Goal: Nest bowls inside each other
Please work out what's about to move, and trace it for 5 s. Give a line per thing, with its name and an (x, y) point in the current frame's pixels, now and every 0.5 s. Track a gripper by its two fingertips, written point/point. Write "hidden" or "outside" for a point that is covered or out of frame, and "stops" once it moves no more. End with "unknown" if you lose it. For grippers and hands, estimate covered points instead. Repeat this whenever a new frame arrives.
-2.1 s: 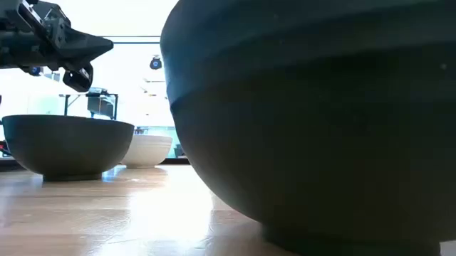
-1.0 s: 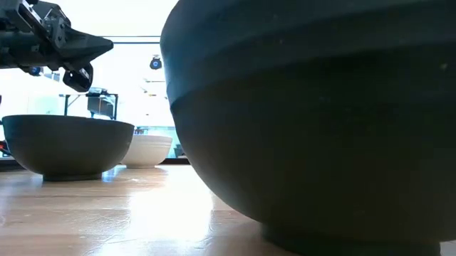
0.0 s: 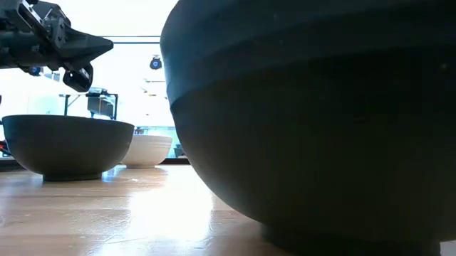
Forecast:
robot's left gripper: (110, 51)/(110, 51) (110, 51)/(110, 51) (110, 51)/(110, 51) (107, 13)/(107, 13) outside outside outside outside outside stops
robot's right gripper: (346, 62)/(346, 62) (356, 22)/(356, 22) outside outside outside (267, 77)/(267, 77) (233, 91)/(233, 91) (229, 98)/(229, 98) (230, 119)/(228, 120) (235, 146)/(235, 147) (234, 147)/(234, 147)

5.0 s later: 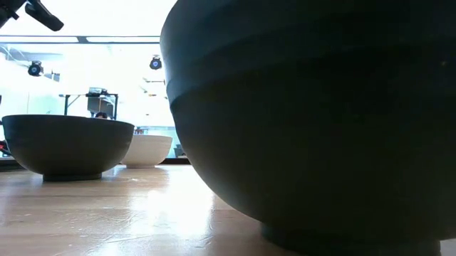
robot's right gripper: (234, 147)/(234, 147) (234, 116)/(234, 116) (238, 26)/(238, 26) outside outside (249, 45)/(249, 45) (267, 80)/(267, 80) (266, 109)/(266, 109) (260, 120)/(260, 120) (261, 131)/(261, 131) (266, 127)/(260, 126)

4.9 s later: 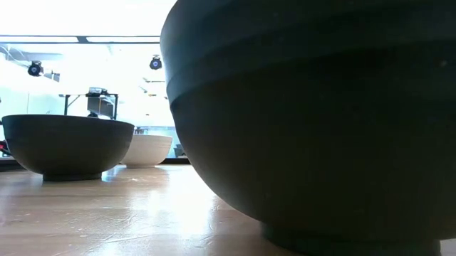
robot's left gripper: outside outside outside outside outside outside outside (123, 18)/(123, 18) (97, 70)/(97, 70) (94, 92)/(94, 92) (99, 107)/(98, 105)
robot's right gripper: (266, 129)/(260, 128) (265, 113)/(259, 113) (265, 113)/(261, 113) (260, 103)/(252, 104) (259, 97)/(256, 98) (264, 102)/(264, 102) (267, 24)/(267, 24) (291, 19)/(291, 19) outside outside outside

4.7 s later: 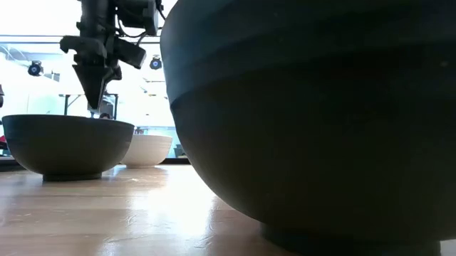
dark gray bowl: (68, 146) (68, 146) (68, 146) (71, 146) (71, 135) (96, 89) (138, 44) hidden hidden hidden hidden
robot's left gripper: (95, 103)/(95, 103) (101, 111)/(98, 107) (104, 129)/(97, 124) (101, 137)/(97, 134) (94, 133)/(94, 132) (104, 94)/(104, 94) (150, 42)/(150, 41) (210, 17)/(210, 17) (224, 52)/(225, 52) (229, 88)/(229, 88) (229, 99)/(229, 99)
robot's right gripper: outside outside outside outside outside outside outside outside outside (358, 7)/(358, 7) (358, 7)/(358, 7)

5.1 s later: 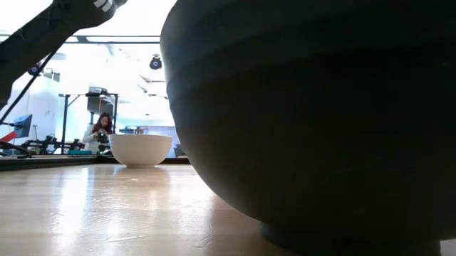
white bowl: (140, 151) (140, 151) (140, 151) (140, 151) (140, 151) (140, 151) (140, 151) (140, 151) (140, 151) (140, 151) (142, 135)
robot's left gripper: (229, 101)/(229, 101) (227, 113)/(227, 113) (228, 114)/(233, 110) (231, 97)/(238, 91) (240, 104)/(240, 103) (225, 83)/(225, 83) (160, 82)/(160, 82) (125, 84)/(127, 84) (130, 115)/(130, 113) (136, 131)/(135, 129) (137, 132)/(137, 132)
robot's right gripper: (358, 7)/(358, 7) (358, 7)/(358, 7) (360, 6)/(360, 6) (359, 5)/(359, 5) (358, 4)/(358, 5) (356, 1)/(356, 1) (341, 1)/(341, 1) outside outside outside outside

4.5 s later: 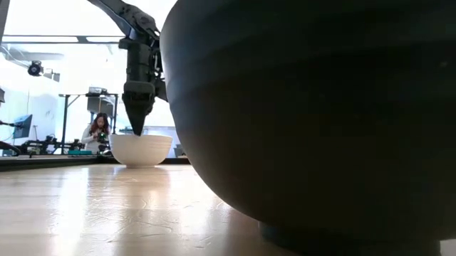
white bowl: (140, 151) (142, 135) (144, 119) (145, 103) (170, 40) hidden hidden hidden hidden hidden hidden
robot's left gripper: (136, 131)/(135, 129) (137, 132)/(137, 132) (132, 118)/(132, 118) (132, 80)/(132, 80) (128, 24)/(128, 24) outside (212, 28)/(212, 28) (221, 49)/(221, 49) (209, 76)/(209, 76) (214, 83)/(214, 83) (222, 70)/(211, 72)
robot's right gripper: outside outside outside outside outside outside (352, 4)/(352, 4) (364, 3)/(364, 3) (370, 1)/(370, 1) stops

